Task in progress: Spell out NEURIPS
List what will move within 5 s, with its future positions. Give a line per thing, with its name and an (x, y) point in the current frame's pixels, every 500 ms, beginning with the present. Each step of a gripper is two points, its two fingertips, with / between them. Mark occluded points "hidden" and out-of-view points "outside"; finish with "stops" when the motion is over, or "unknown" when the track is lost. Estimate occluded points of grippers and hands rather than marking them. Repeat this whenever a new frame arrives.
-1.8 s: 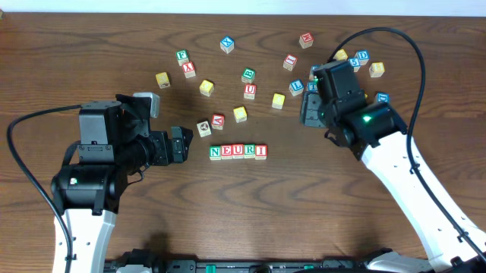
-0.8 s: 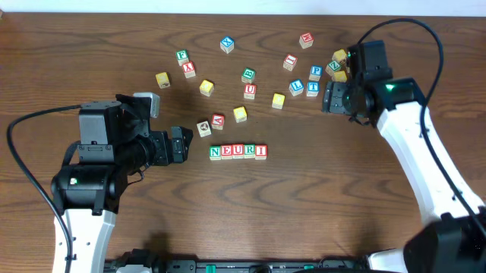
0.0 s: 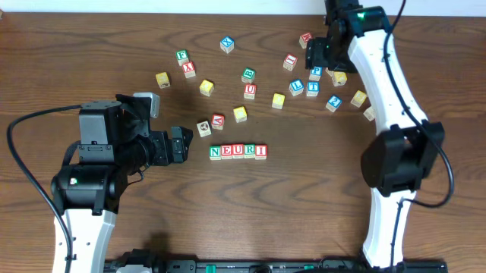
right gripper: (310, 65)/(336, 67) (308, 69)/(334, 72) (307, 71)/(333, 74) (305, 70)/(331, 74) (304, 69)/(330, 73) (302, 68)/(328, 72) (301, 62)/(327, 66) (301, 57)/(327, 61) (303, 59)/(327, 63) (305, 67)/(327, 69) (305, 73)/(324, 74)

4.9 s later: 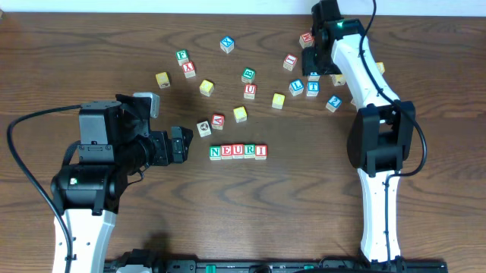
blue P block: (314, 74) (314, 74) (314, 74) (314, 74) (314, 74) hidden (314, 74) hidden (319, 58) (321, 57) (323, 56)
right gripper: (305, 71)/(325, 72) (305, 73)/(324, 73) (302, 74)/(322, 74) (303, 74)/(321, 74) (305, 74)/(320, 74) (305, 76)/(320, 76) (305, 75)/(320, 75) (306, 75)/(320, 75) (309, 65)/(323, 65) (314, 57)/(329, 57) (316, 56)/(331, 56)

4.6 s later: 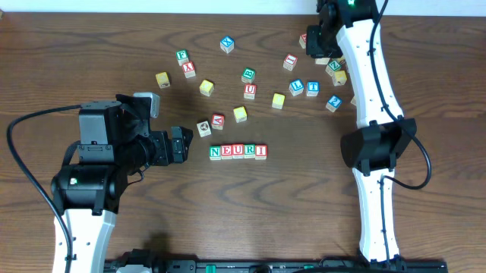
blue P block: (322, 57) (323, 56) (322, 55) (321, 55) (333, 49) hidden hidden hidden hidden hidden hidden
right gripper: (314, 56)/(330, 56) (316, 55)/(331, 55) (314, 54)/(330, 54) (314, 54)/(329, 54) (325, 48)/(340, 48) (322, 66)/(337, 65) (317, 104)/(332, 103) (302, 139)/(316, 139) (290, 149)/(304, 149) (284, 151)/(298, 151) (281, 152)/(295, 152)

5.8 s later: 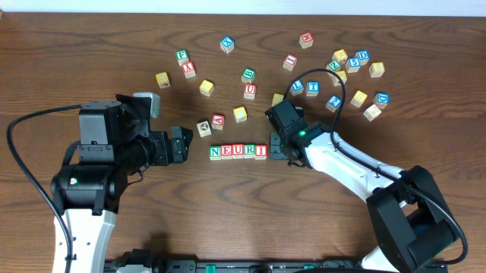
blue P block: hidden hidden hidden hidden hidden (283, 152) (281, 152) (276, 152) (274, 152) stops
right gripper: (276, 154)/(290, 154) (276, 154)/(290, 154) (276, 155)/(289, 155) (275, 154)/(290, 154) (274, 153)/(291, 153) (281, 152)/(299, 152) (290, 153)/(305, 153) (283, 156)/(295, 156) (280, 155)/(291, 155) (278, 155)/(289, 155) (276, 153)/(287, 153)

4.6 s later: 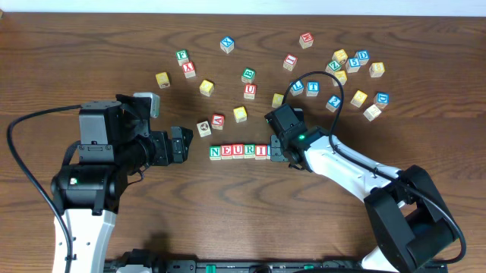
right gripper: (278, 155)/(289, 155) (276, 153)/(286, 153) (283, 135)/(295, 136) (291, 118)/(303, 118) (315, 93)/(333, 96) (350, 81)/(372, 86) (357, 94)/(379, 99) (352, 93)/(374, 102) (349, 86)/(371, 100) (347, 87)/(368, 101) (345, 91)/(366, 103)

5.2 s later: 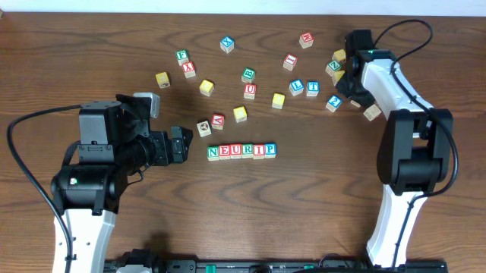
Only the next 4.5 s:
right gripper: (345, 92)/(364, 104) (349, 93)/(362, 102) (349, 93)/(362, 102) (355, 86)/(368, 94) (328, 91)/(342, 96) (296, 132)/(310, 134) (282, 157)/(296, 158) (279, 159)/(293, 160) (277, 157)/(291, 157) (276, 155)/(290, 155)

